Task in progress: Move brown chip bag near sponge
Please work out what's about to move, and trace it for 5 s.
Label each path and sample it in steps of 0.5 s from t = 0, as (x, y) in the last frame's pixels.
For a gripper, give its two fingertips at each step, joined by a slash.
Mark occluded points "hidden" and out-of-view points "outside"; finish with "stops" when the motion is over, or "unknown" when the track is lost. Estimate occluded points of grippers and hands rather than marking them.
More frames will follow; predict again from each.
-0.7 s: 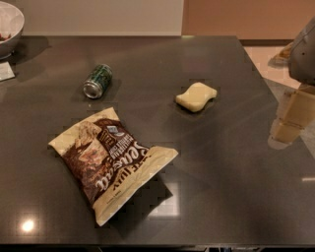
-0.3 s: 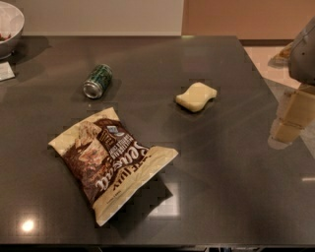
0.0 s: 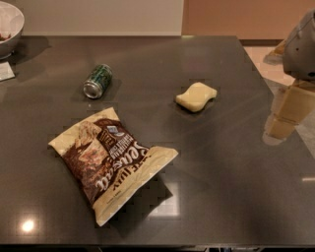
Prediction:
brown chip bag: (109, 162) (109, 162) (109, 162) (109, 162) (107, 160) (105, 157) (102, 155) (103, 144) (109, 123) (124, 104) (144, 96)
robot gripper: (265, 60)/(271, 142) (230, 58)/(238, 139) (191, 64)/(207, 148) (155, 85)/(185, 171) (142, 107)/(170, 174) (141, 129)/(157, 168) (139, 152)/(144, 161) (139, 139)/(143, 147) (139, 118)/(142, 125) (149, 99)/(150, 105) (168, 92)/(169, 97)

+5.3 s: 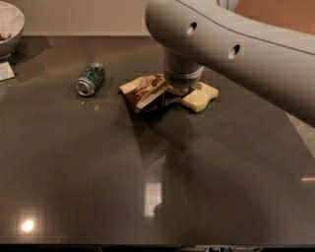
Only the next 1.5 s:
robot gripper: (177, 89)/(178, 95) (180, 89)/(180, 95) (178, 85)/(174, 106) (176, 80)/(169, 117)

